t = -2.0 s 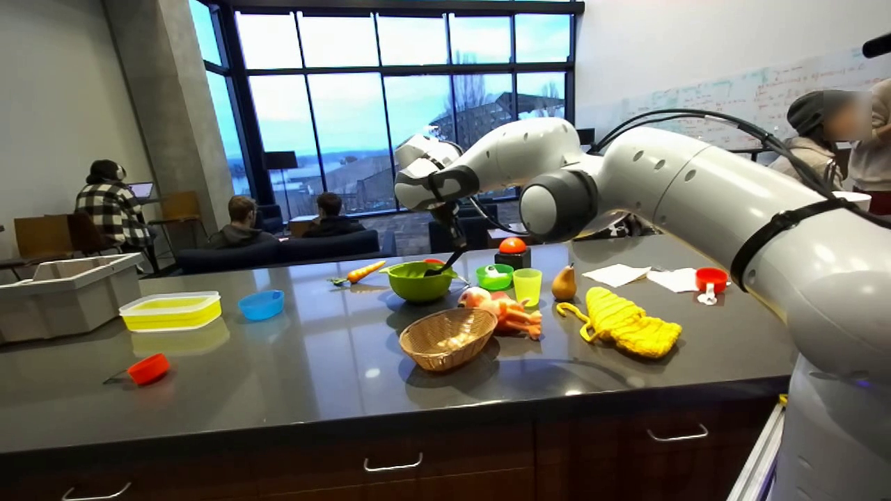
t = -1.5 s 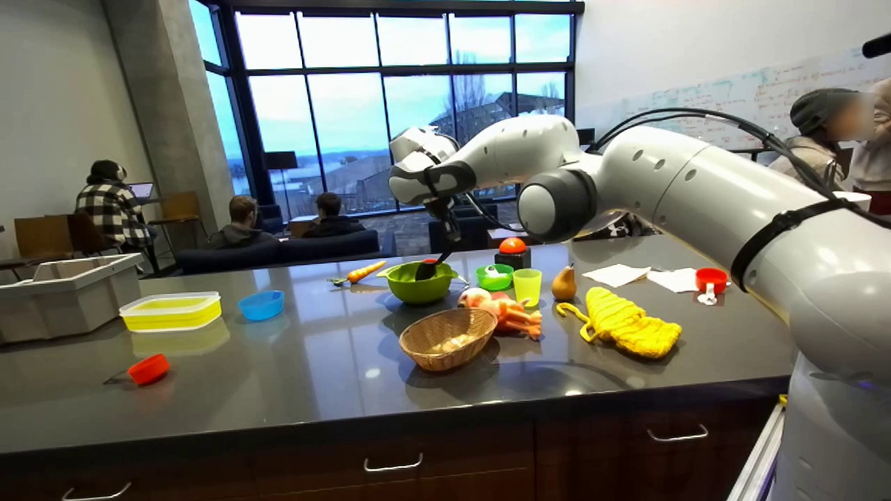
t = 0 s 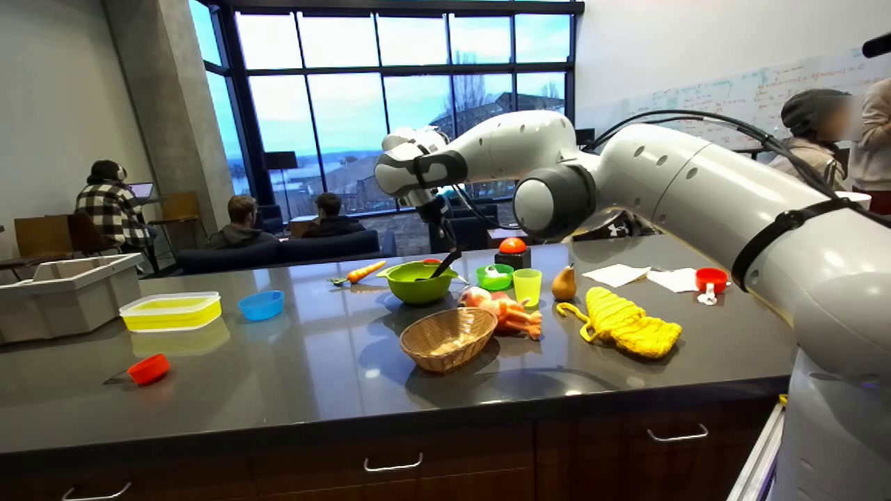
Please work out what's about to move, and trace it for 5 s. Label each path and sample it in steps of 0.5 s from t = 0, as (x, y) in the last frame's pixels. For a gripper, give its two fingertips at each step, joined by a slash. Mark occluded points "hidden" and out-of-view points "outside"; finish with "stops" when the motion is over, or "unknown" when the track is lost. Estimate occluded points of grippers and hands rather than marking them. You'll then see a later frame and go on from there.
black serving spoon: (437, 270) (435, 270) (444, 270) (446, 268) (443, 269) (440, 270) (450, 267) (454, 264) (448, 265) (436, 267) (425, 268)
gripper: (458, 256)/(458, 257) (454, 258)/(454, 259) (464, 261)/(464, 261) (468, 260)/(468, 260) (464, 261)/(464, 262) (456, 262)/(456, 263) (471, 258)/(471, 259) (485, 254)/(485, 255) (478, 253)/(478, 254) (469, 255)/(469, 255) (449, 260)/(449, 260)

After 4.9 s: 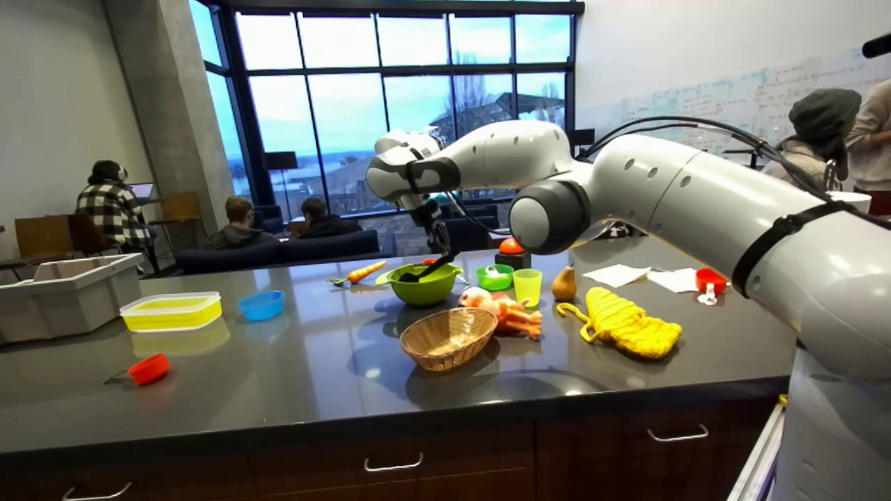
black serving spoon: (425, 269) (429, 262) (435, 257) (451, 258) (456, 262) (457, 263) (457, 263) (450, 263) stops
gripper: (451, 259)/(451, 260) (448, 251)/(448, 252) (464, 247)/(463, 247) (479, 246)/(478, 246) (483, 249)/(482, 249) (482, 251)/(482, 251) (484, 249)/(483, 249) (477, 246)/(477, 246) (480, 252)/(479, 252) (478, 256)/(478, 257) (477, 259)/(477, 260)

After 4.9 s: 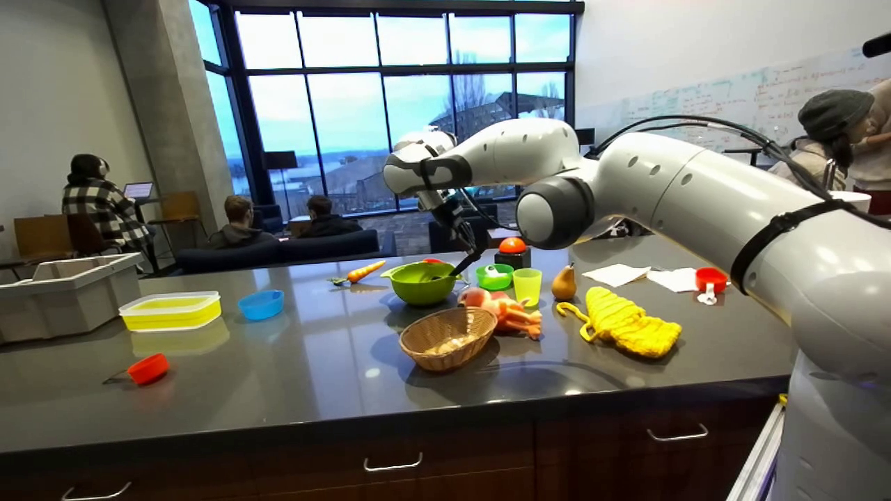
gripper: (477, 259)/(477, 259) (474, 261)/(474, 261) (469, 261)/(468, 262) (468, 263)/(468, 263) (469, 258)/(469, 259) (472, 258)/(472, 259) (482, 258)/(482, 258) (483, 255)/(483, 255) (477, 252)/(477, 253) (458, 255)/(458, 256) (461, 254)/(461, 254)

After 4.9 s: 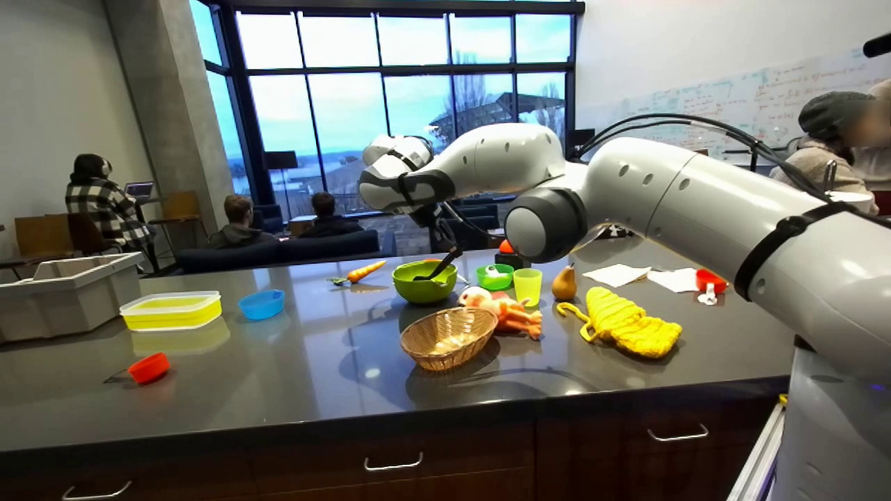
black serving spoon: (437, 269) (433, 268) (428, 268) (422, 267) (437, 245) (455, 234) (468, 222) (456, 238) (450, 252) (445, 259) (439, 248)
gripper: (459, 254)/(459, 254) (470, 256)/(470, 257) (464, 255)/(464, 255) (449, 255)/(448, 256) (459, 232)/(459, 233) (488, 216)/(488, 216) (499, 198)/(499, 198) (487, 215)/(487, 215) (480, 237)/(480, 238) (477, 240)/(477, 241) (469, 230)/(468, 231)

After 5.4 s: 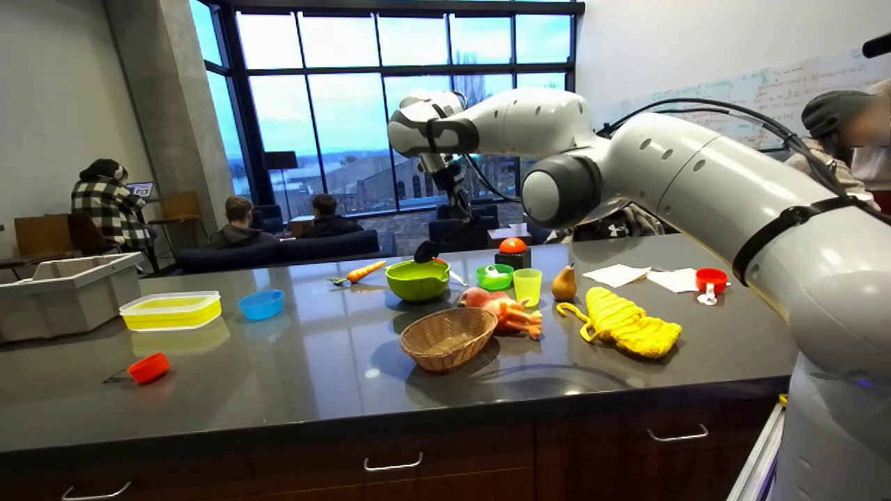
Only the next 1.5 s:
black serving spoon: (441, 241) (442, 256) (443, 269) (443, 269)
gripper: (472, 228)/(472, 229) (480, 241)/(479, 242) (482, 238)/(476, 246) (468, 217)/(458, 228)

